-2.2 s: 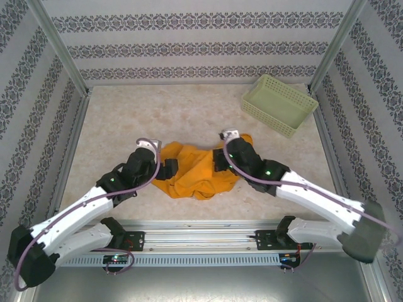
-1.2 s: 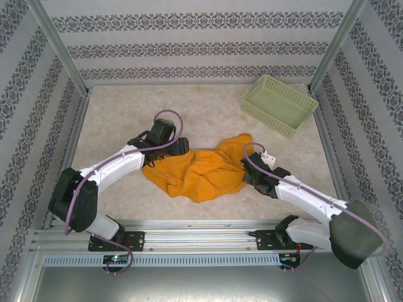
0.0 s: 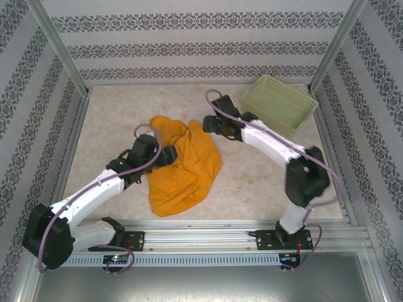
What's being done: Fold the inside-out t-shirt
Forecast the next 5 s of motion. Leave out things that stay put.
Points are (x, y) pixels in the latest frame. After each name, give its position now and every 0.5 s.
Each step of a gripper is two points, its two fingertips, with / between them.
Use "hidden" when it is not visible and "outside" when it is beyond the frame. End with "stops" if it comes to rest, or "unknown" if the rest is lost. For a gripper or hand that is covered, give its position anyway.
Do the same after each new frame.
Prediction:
orange t-shirt: (183, 165) (182, 164) (181, 164) (181, 152) (190, 160) (191, 160) (194, 157) (194, 157) (202, 154) (193, 152) (192, 153)
robot's left gripper: (158, 157)/(174, 153) (164, 150)/(173, 148) (162, 135)/(163, 135) (138, 123)/(138, 123) (145, 138)/(161, 134) (137, 159)/(153, 154) (144, 160)/(154, 156) (165, 181)/(171, 179) (145, 149)/(145, 149) (123, 141)/(123, 141) (134, 139)/(134, 139)
robot's right gripper: (207, 125)/(222, 127) (191, 171)/(205, 168) (208, 153)/(208, 153) (219, 134)/(219, 134) (223, 139)/(238, 141) (203, 187)/(217, 186) (225, 174)/(225, 174) (228, 170)/(228, 170) (248, 157)/(248, 157) (241, 138)/(247, 140) (215, 160)/(230, 160)

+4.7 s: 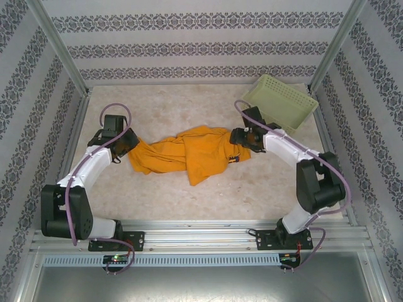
orange t-shirt: (192, 152) (192, 153) (191, 147) (188, 151) (188, 133) (190, 100) (187, 93) (185, 86) (186, 118) (188, 140) (188, 140)
robot's left gripper: (133, 141)/(133, 141) (134, 139)/(134, 139) (124, 131)/(124, 131) (111, 112)/(111, 112) (125, 105)/(125, 105) (85, 85)/(85, 85) (113, 95)/(113, 95) (93, 53)/(93, 53) (125, 150)/(125, 149) (128, 181)/(138, 173) (127, 170)/(136, 164)
robot's right gripper: (234, 139)/(248, 143) (216, 165)/(231, 166) (253, 138)/(253, 138) (255, 137)/(255, 137) (240, 103)/(240, 103) (268, 83)/(268, 83) (249, 102)/(249, 102) (250, 54)/(250, 54) (228, 144)/(228, 144) (233, 172)/(245, 176) (236, 174)/(248, 178)

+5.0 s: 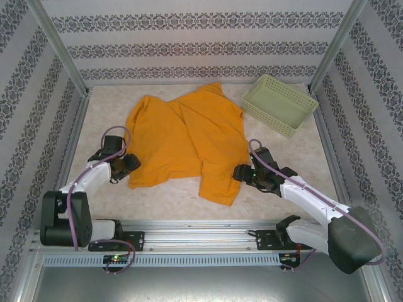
robot's left gripper: (127, 171)/(136, 164) (129, 158)/(137, 153) (130, 159)/(137, 155) (136, 155)/(136, 155) (133, 150)/(133, 150) (133, 155)/(135, 153) (133, 157)/(137, 155) (136, 156)/(141, 154) (130, 156)/(141, 151) (133, 153)/(144, 148) (134, 155)/(144, 151)
robot's right gripper: (236, 174)/(248, 178) (237, 174)/(249, 178) (238, 173)/(250, 178) (237, 174)/(250, 178) (240, 179)/(242, 180) (244, 179)/(245, 179) (246, 178)/(247, 178) (248, 177)/(250, 177) (252, 177)/(254, 178) stops

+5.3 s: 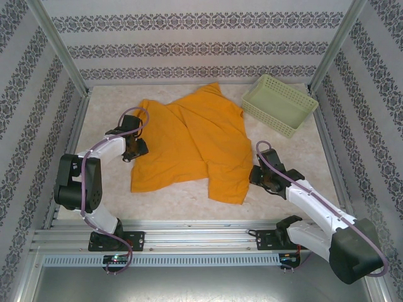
orange t-shirt: (191, 142) (191, 142) (191, 142) (192, 142) (192, 142) (193, 144) (193, 145) (194, 146) (194, 143) (189, 143) (193, 154)
robot's left gripper: (135, 154)/(143, 151) (134, 151)/(142, 148) (136, 151)/(143, 149) (141, 150)/(141, 150) (136, 139)/(136, 139) (122, 151)/(122, 151) (129, 170)/(129, 170) (129, 170)/(129, 170) (125, 156)/(125, 156) (107, 147)/(107, 147) (106, 130)/(106, 130)
robot's right gripper: (253, 175)/(256, 176) (253, 176)/(256, 177) (253, 176)/(257, 178) (252, 176)/(256, 178) (252, 178)/(252, 178) (263, 179)/(263, 180) (251, 180)/(260, 182) (241, 197)/(246, 198) (250, 180)/(250, 180) (273, 163)/(273, 163) (282, 146)/(282, 146)

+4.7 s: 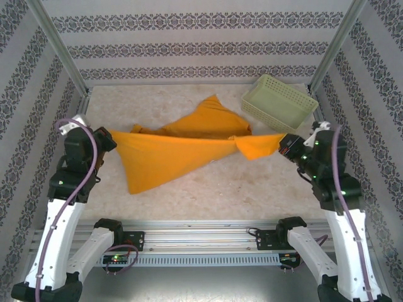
orange t-shirt: (186, 145) (198, 160) (202, 166) (202, 166) (201, 164) (200, 163) (200, 164) (200, 164) (199, 164) (198, 162) (193, 148)
robot's left gripper: (103, 131)/(103, 131) (121, 155)/(121, 155) (125, 164)/(125, 164) (125, 164)/(125, 164) (123, 155)/(123, 154) (119, 147)/(119, 147) (120, 147)/(120, 147) (118, 146)/(118, 146) (116, 147)/(116, 146) (115, 147)/(115, 147) (109, 116)/(109, 115)
robot's right gripper: (284, 139)/(284, 139) (264, 190)/(265, 192) (253, 189)/(263, 194) (249, 195)/(257, 198) (256, 194)/(256, 194) (259, 192)/(260, 192) (254, 199)/(257, 200) (256, 200)/(259, 201) (259, 199)/(259, 199) (272, 181)/(272, 181) (301, 127)/(301, 127)

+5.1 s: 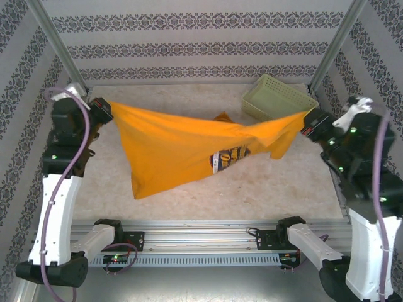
orange t-shirt: (191, 145) (217, 134) (207, 152) (200, 137) (193, 122) (189, 118) (190, 131) (190, 143) (191, 150) stops
robot's left gripper: (104, 102)/(104, 102) (85, 88)/(85, 88) (128, 93)/(129, 93) (89, 23)/(89, 23) (95, 56)/(95, 56) (120, 149)/(120, 149) (114, 180)/(114, 180) (114, 177)/(114, 177) (114, 155)/(114, 155) (115, 143)/(121, 137) (142, 162)/(153, 156)
robot's right gripper: (310, 112)/(310, 112) (348, 90)/(348, 90) (272, 81)/(272, 81) (299, 6)/(299, 6) (269, 47)/(269, 47) (253, 151)/(253, 151) (274, 189)/(274, 189) (271, 179)/(271, 179) (260, 139)/(260, 139) (250, 123)/(260, 129) (237, 153)/(249, 159)

